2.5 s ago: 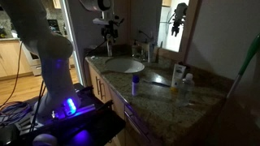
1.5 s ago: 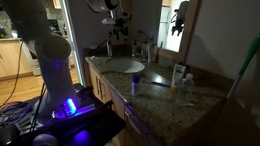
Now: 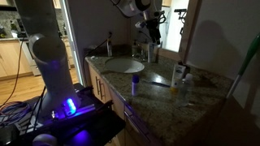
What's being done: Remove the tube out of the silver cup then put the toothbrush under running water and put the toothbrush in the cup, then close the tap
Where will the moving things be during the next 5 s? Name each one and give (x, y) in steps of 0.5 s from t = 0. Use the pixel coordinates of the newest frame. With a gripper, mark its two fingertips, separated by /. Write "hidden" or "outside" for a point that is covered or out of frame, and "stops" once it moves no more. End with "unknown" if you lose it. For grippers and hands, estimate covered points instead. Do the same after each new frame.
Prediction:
gripper: (159, 44)/(154, 42) (171, 43)/(167, 42) (177, 51)/(169, 50) (186, 56)/(177, 54) (185, 62)/(176, 60) (185, 65)/(179, 63) (183, 65)/(182, 65) (186, 64)/(185, 63) (186, 60)/(185, 60) (181, 64)/(180, 64) (182, 65)/(180, 65)

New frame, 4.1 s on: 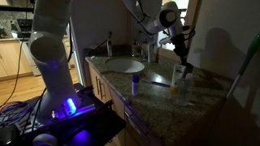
dark tube with white cap: (187, 71) (186, 71) (185, 72) (185, 72) (185, 72) (186, 68) (187, 53) (188, 39) (177, 54) (170, 66) (168, 74)
gripper: (184, 61)/(183, 61) (181, 64)/(180, 64) (182, 65)/(179, 65) (185, 61)/(179, 60) (183, 63)/(180, 63) (182, 63)/(182, 63) (190, 49)/(190, 49) (186, 30)/(186, 30) (172, 45)/(172, 45) (168, 64)/(168, 64) (167, 70)/(164, 70)

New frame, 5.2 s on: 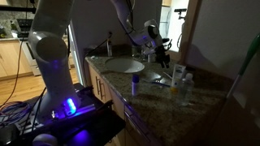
blue toothbrush: (157, 84) (157, 84) (157, 84) (157, 84) (157, 84) (157, 84) (157, 83) (157, 83) (156, 81) (152, 71) (147, 65)
gripper: (167, 68)/(163, 68) (168, 58)/(161, 58) (166, 59)/(159, 58) (160, 70)/(156, 67) (160, 74)/(159, 71) (165, 86)/(165, 82) (165, 86)/(165, 82) (165, 85)/(165, 83) (165, 83)/(165, 83) (161, 72)/(161, 71) (156, 57)/(156, 57)

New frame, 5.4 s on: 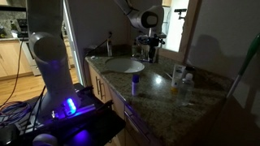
blue toothbrush: (142, 60) (141, 61) (139, 61) (138, 61) (136, 61) (138, 61) (138, 61) (139, 61) (140, 61) (141, 62) (147, 63)
gripper: (151, 63)/(151, 62) (148, 64)/(149, 64) (141, 64)/(141, 64) (140, 65)/(141, 65) (142, 64)/(142, 64) (142, 64)/(143, 64) (143, 64)/(144, 64) (143, 64)/(143, 64) (143, 64)/(143, 64) (145, 65)/(146, 64) (153, 66)/(154, 66)

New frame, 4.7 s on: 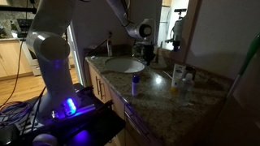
dark tube with white cap: (168, 75) (168, 75) (172, 76) (173, 76) (174, 76) hidden hidden hidden hidden hidden hidden
silver cup: (189, 75) (189, 76) (193, 77) (195, 77) stops
blue toothbrush: (142, 62) (150, 64) (162, 72) (163, 73) (164, 73) (164, 73) (165, 73) (168, 70) (177, 54) (185, 53) (192, 54)
gripper: (148, 65)/(149, 65) (154, 67)/(155, 67) (163, 74)/(164, 74) (164, 75)/(169, 73) (158, 71)/(166, 69) (157, 71)/(162, 70) (159, 70)/(160, 70) (164, 68)/(164, 68) (173, 49)/(174, 49) (181, 39)/(182, 39) (186, 43)/(187, 43)

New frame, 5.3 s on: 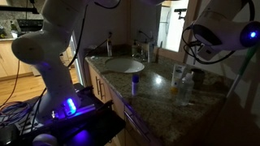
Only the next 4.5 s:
blue toothbrush: (195, 55) (197, 60) (199, 69) stops
gripper: (193, 45)/(194, 45) (196, 47)/(197, 47) (198, 57)/(199, 57) (196, 60)/(201, 60) (187, 56)/(200, 54) (169, 32)/(181, 30) (159, 29)/(168, 28) (140, 28)/(146, 28) (133, 30)/(137, 30) (129, 31)/(131, 29)

